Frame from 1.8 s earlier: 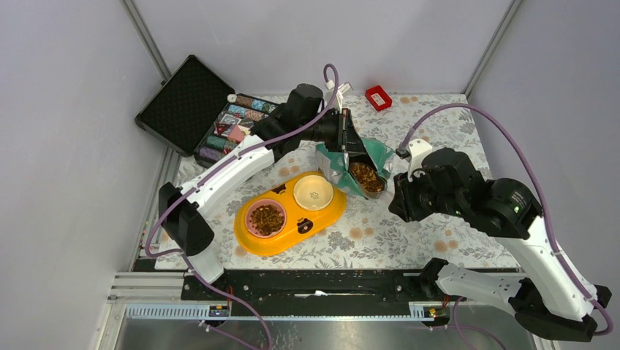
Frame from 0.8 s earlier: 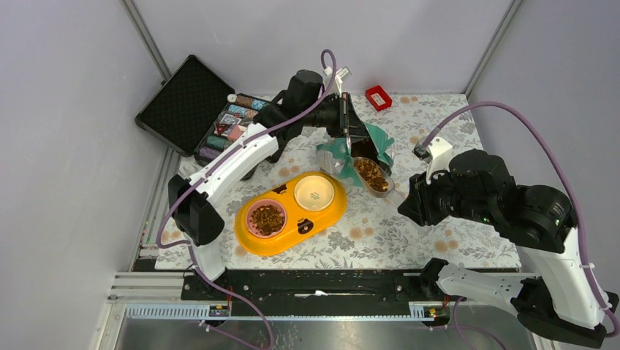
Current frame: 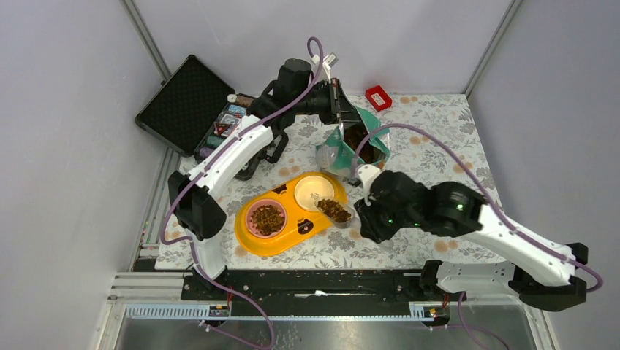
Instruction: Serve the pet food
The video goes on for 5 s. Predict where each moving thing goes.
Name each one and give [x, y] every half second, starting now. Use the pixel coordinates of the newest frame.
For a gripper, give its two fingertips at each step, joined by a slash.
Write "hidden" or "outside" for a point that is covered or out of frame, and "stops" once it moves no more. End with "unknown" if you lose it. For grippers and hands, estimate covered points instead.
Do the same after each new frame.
green pet food bag: [354, 143] [352, 141] [350, 136] [348, 133] stops
clear plastic scoop: [347, 219] [335, 207] [330, 205] [327, 202] stops
robot's left gripper: [362, 118]/[362, 118] [358, 112]/[359, 112] [349, 104]/[349, 103] [348, 100]/[348, 100] stops
robot's right gripper: [363, 232]/[368, 226] [346, 223]/[352, 218] [339, 216]/[344, 211] [339, 208]/[344, 203] [345, 211]/[349, 205] [343, 208]/[347, 202] [345, 209]/[349, 203] [344, 211]/[348, 204] [347, 212]/[350, 206] stops

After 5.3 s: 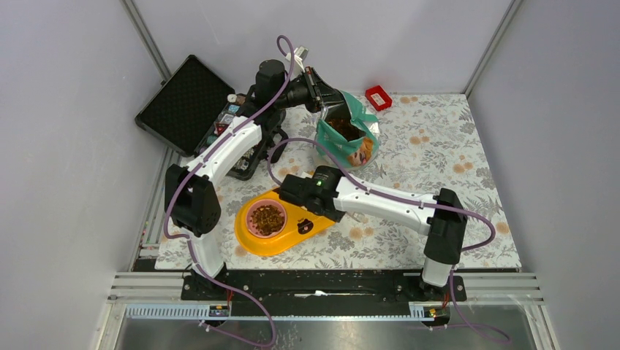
green pet food bag: [347, 131] [347, 131] [346, 134] [347, 144] [349, 158] [351, 166] [352, 170] stops
clear plastic scoop: [326, 201] [326, 200] [345, 192] [367, 174] [368, 176] [368, 197] [364, 208] [359, 208] [353, 205] [349, 202] [350, 200]
robot's left gripper: [346, 97]/[346, 97] [346, 97]/[346, 97] [345, 98]/[345, 98] [355, 114]/[355, 114] [363, 139]/[363, 139] [363, 156]/[363, 156] [366, 167]/[366, 167] [362, 171]/[363, 171] [361, 173]/[361, 173] [357, 172]/[357, 172] [355, 173]/[355, 173]
robot's right gripper: [345, 210]/[348, 203] [344, 207]/[347, 201] [351, 212]/[356, 206] [401, 185]/[409, 181] [381, 212]/[388, 209] [377, 218]/[385, 216] [366, 218]/[374, 217] [355, 223]/[363, 224] [349, 217]/[356, 219] [345, 214]/[352, 217] [353, 216]/[360, 217]

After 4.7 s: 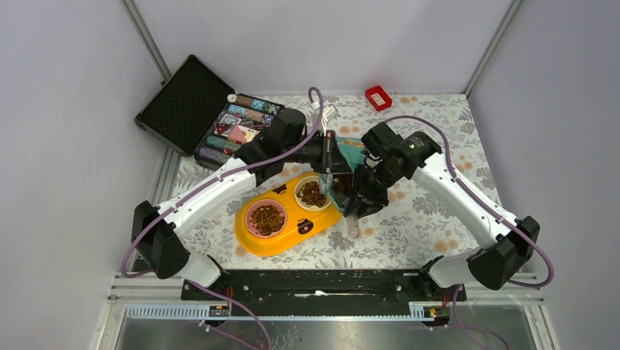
green pet food bag: [351, 172] [351, 172] [350, 172] [348, 171] [352, 171] [357, 170] [360, 168] [360, 166] [362, 167] stops
clear plastic scoop: [349, 201] [350, 199] [349, 198] [345, 199] [348, 199] [354, 199] [359, 196] [363, 190] [370, 190] [376, 193] [380, 195]
robot's left gripper: [354, 171]/[355, 171] [354, 173]/[355, 173] [354, 173]/[354, 173] [348, 177]/[349, 177] [344, 175]/[345, 175] [356, 190]/[357, 190] [359, 188]/[359, 188] [366, 182]/[367, 182] [376, 174]/[376, 174] stops
robot's right gripper: [347, 214]/[354, 217] [353, 213]/[361, 214] [350, 212]/[357, 213] [341, 210]/[348, 212] [341, 205]/[348, 207] [353, 215]/[360, 217] [358, 208]/[365, 209] [364, 198]/[370, 198] [371, 194]/[378, 193] [378, 196]/[385, 194] [388, 210]/[395, 207]

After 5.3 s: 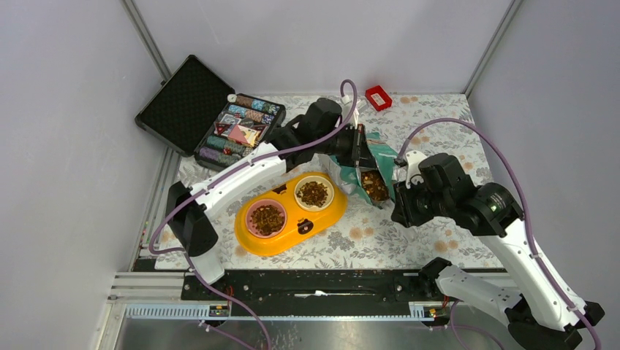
green pet food bag: [366, 166] [365, 165] [364, 164] [362, 162] [359, 158] [356, 148] [353, 140] [351, 135] [349, 130] [345, 127] [345, 126]
clear plastic scoop: [382, 195] [384, 198] [385, 201] [390, 205] [391, 201] [375, 203] [359, 206] [340, 209] [331, 205] [332, 201] [332, 199]
robot's left gripper: [379, 167]/[379, 167] [378, 163]/[378, 163] [378, 160]/[378, 161] [378, 154]/[379, 154] [378, 144]/[378, 144] [374, 125]/[374, 125] [361, 107]/[361, 107] [355, 100]/[355, 100] [348, 94]/[348, 94] [344, 90]/[345, 90] [345, 90]/[345, 90]
robot's right gripper: [393, 217]/[400, 214] [398, 219]/[404, 216] [401, 226]/[407, 222] [406, 228]/[412, 224] [409, 220]/[415, 216] [397, 217]/[403, 212] [376, 224]/[381, 218] [353, 224]/[359, 219] [343, 214]/[348, 209] [347, 208]/[351, 202] [348, 206]/[352, 199]

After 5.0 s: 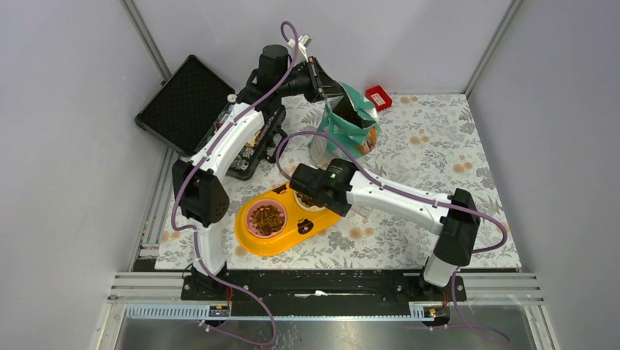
clear plastic scoop: [332, 199] [331, 200] [330, 201] [329, 201] [329, 202] [328, 200] [329, 198] [329, 201] [329, 201] [332, 201] [357, 201]
robot's right gripper: [348, 205]/[352, 199] [348, 208]/[351, 202] [348, 211]/[351, 204] [347, 211]/[349, 205] [346, 211]/[349, 204] [346, 209]/[349, 202] [348, 209]/[351, 202] [349, 209]/[352, 202] [351, 211]/[354, 204] [353, 210]/[357, 204] [372, 225]/[377, 220]

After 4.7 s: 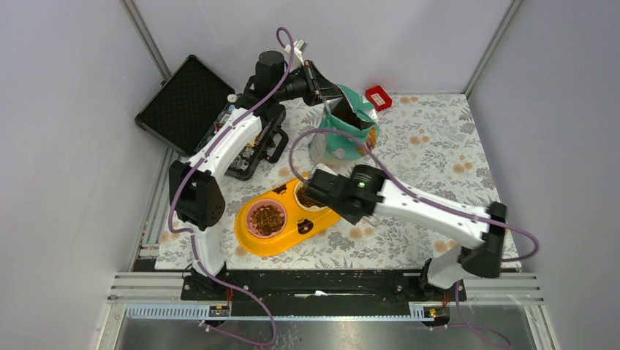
clear plastic scoop: [342, 203] [372, 199] [421, 198] [435, 198] [439, 201] stops
robot's left gripper: [343, 92]/[343, 92] [343, 92]/[343, 91] [347, 96]/[347, 96] [354, 103]/[354, 102] [354, 105]/[354, 105] stops
robot's right gripper: [356, 212]/[360, 206] [382, 231]/[388, 227] [415, 212]/[422, 214] [428, 197]/[434, 200] [434, 197]/[439, 201] [433, 205]/[446, 213] [439, 188]/[461, 205] [384, 148]/[408, 150] [360, 135]/[385, 134] [353, 132]/[372, 127] [365, 126]/[368, 125]

